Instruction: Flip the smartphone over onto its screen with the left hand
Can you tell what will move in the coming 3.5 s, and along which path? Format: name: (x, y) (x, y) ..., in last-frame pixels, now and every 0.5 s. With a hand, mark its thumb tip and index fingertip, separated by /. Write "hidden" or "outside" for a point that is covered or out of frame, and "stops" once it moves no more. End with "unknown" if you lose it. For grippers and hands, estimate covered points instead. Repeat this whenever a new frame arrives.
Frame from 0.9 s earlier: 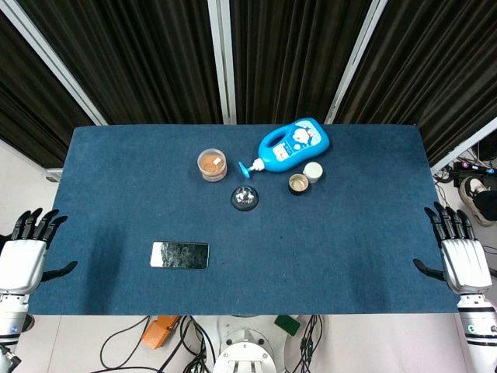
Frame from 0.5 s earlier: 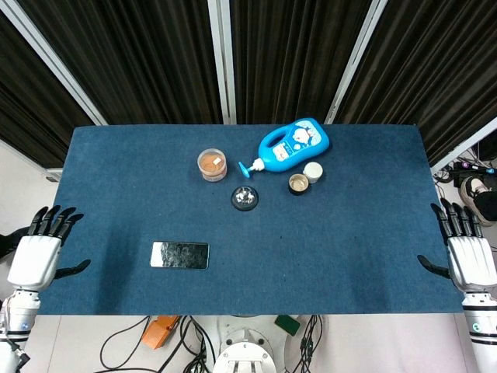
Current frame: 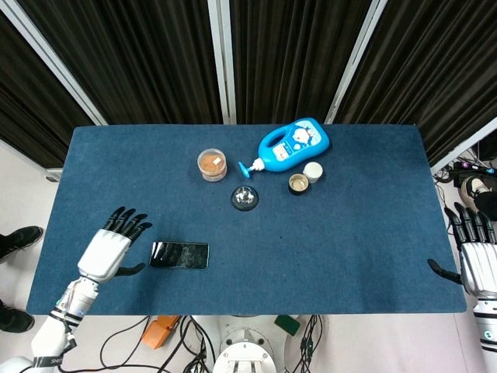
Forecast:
smartphone with light blue back: (179, 256) (179, 256) (179, 256) (180, 255) (177, 255) (179, 250) (180, 239) (188, 231)
left robot hand: (144, 265)/(151, 225) (172, 271)/(182, 239) (176, 272)/(184, 243) (177, 269)/(184, 241) (173, 264)/(180, 244) (174, 258)/(183, 238) (177, 244)/(189, 221) (173, 230)/(185, 208)

